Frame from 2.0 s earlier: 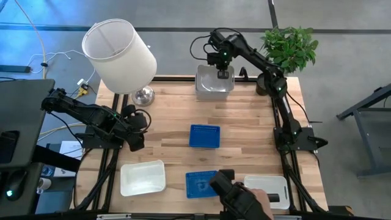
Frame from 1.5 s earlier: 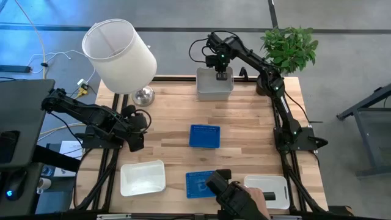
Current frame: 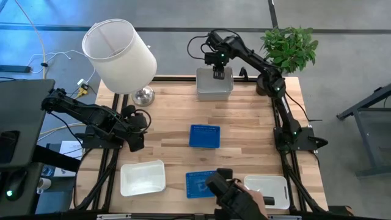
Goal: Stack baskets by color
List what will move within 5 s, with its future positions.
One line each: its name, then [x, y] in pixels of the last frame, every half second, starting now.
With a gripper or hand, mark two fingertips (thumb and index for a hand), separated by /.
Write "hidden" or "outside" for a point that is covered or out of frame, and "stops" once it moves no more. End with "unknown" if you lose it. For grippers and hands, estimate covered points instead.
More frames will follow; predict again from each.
blue plastic basket: [202, 184] [202, 184] [202, 184] [202, 184] [202, 184] [202, 184] [202, 184] [202, 184] [201, 184] [196, 183] [196, 176]
hand on the right: [237, 193]/[238, 185] [237, 193]/[240, 186] [238, 194]/[242, 188] [237, 197]/[240, 190] [239, 209]/[243, 201] [238, 218]/[244, 211] outside outside outside outside outside
robot's left gripper: [145, 126]/[147, 131] [146, 126]/[147, 131] [146, 126]/[147, 131] [146, 126]/[147, 131] [152, 126]/[153, 132] [167, 131]/[168, 136] [184, 148]/[184, 154] [191, 162]/[191, 168] [194, 169]/[194, 175] [193, 170]/[193, 174] [195, 166]/[195, 166]
robot's right gripper: [215, 71]/[215, 67] [215, 69]/[215, 69] [216, 72]/[216, 72] [215, 72]/[215, 71] [217, 74]/[218, 70] [215, 70]/[217, 66] [212, 72]/[215, 69] [209, 79]/[212, 75] [206, 84]/[209, 80] [208, 85]/[211, 82] [211, 93]/[214, 88]

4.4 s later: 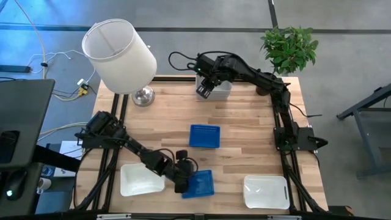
blue plastic basket: [197, 184] [195, 179] [197, 161] [198, 138] [201, 137] stops
robot's left gripper: [193, 170]/[193, 175] [195, 168]/[195, 168] [196, 149]/[196, 149] [197, 123]/[197, 123] [201, 122]/[201, 122] [204, 125]/[204, 125] [204, 127]/[204, 127] [204, 125]/[204, 129] [205, 123]/[204, 129] [200, 123]/[199, 129] [186, 120]/[185, 127]
robot's right gripper: [206, 84]/[209, 80] [211, 92]/[213, 88] [218, 92]/[221, 87] [238, 97]/[242, 93] [247, 112]/[250, 109] [243, 119]/[247, 115] [244, 121]/[247, 117] [245, 130]/[248, 126] [252, 153]/[254, 148] [259, 173]/[261, 168] [255, 182]/[256, 176]

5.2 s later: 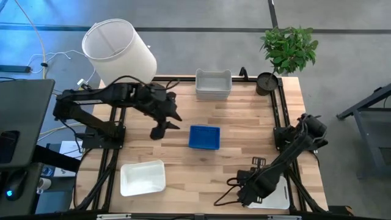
white plastic basket: [266, 192] [272, 191] [272, 193] [272, 193] [271, 194] [252, 182] [228, 163] [214, 146] [208, 144] [203, 142] [204, 143]
robot's left gripper: [182, 120]/[180, 127] [175, 127]/[173, 134] [175, 125]/[173, 132] [175, 125]/[173, 132] [171, 125]/[169, 132] [163, 128]/[161, 135] [163, 129]/[162, 136] [167, 140]/[165, 148] [166, 153]/[164, 160] [181, 157]/[179, 163] [188, 155]/[186, 160]
robot's right gripper: [255, 182]/[255, 177] [255, 181]/[256, 175] [259, 179]/[260, 174] [262, 179]/[263, 174] [267, 178]/[267, 177] [256, 166]/[256, 166] [236, 151]/[236, 151] [222, 132]/[222, 132] [213, 124]/[213, 124] [210, 128]/[210, 128] [210, 130]/[210, 130]

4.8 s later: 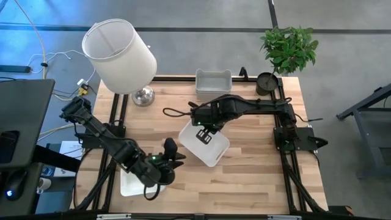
white plastic basket: [204, 142] [203, 145] [202, 148] [203, 149] [199, 147] [189, 144] [171, 152] [153, 159] [146, 163] [142, 166] [138, 169]
robot's left gripper: [186, 156]/[184, 161] [188, 156]/[185, 161] [190, 155]/[187, 160] [190, 153]/[188, 156] [187, 156]/[187, 157] [179, 155]/[179, 155] [168, 160]/[168, 160] [149, 174]/[149, 174] [140, 188]/[140, 188] [135, 191]/[135, 191] [136, 187]/[136, 187]
robot's right gripper: [210, 128]/[210, 128] [209, 133]/[209, 133] [208, 134]/[208, 134] [208, 135]/[208, 135] [208, 134]/[208, 134] [203, 131]/[207, 126] [212, 119]/[216, 113] stops

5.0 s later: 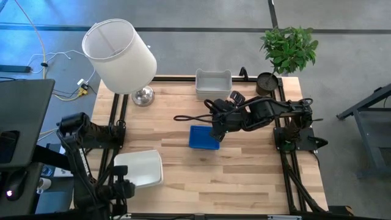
robot's left gripper: [135, 186]/[135, 186] [135, 180]/[134, 183] [133, 183]/[132, 189] [132, 181]/[131, 187] [136, 167]/[135, 173] [138, 162]/[135, 169] [141, 153]/[137, 159] [144, 155]/[139, 160] [141, 154]/[137, 158] [142, 154]/[138, 159] [144, 152]/[141, 157]
robot's right gripper: [213, 116]/[217, 110] [213, 116]/[217, 110] [213, 116]/[217, 110] [213, 116]/[217, 110] [214, 119]/[217, 112] [226, 116]/[229, 110] [242, 114]/[245, 108] [245, 118]/[248, 113] [243, 121]/[246, 116] [245, 125]/[247, 120] [243, 134]/[243, 129]

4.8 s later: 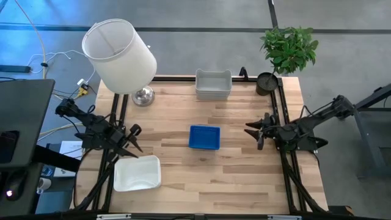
robot's left gripper: [142, 153]/[139, 158] [146, 151]/[142, 156] [148, 145]/[146, 150] stops
robot's right gripper: [244, 129]/[245, 124] [243, 137]/[243, 131] [248, 132]/[248, 126] stops

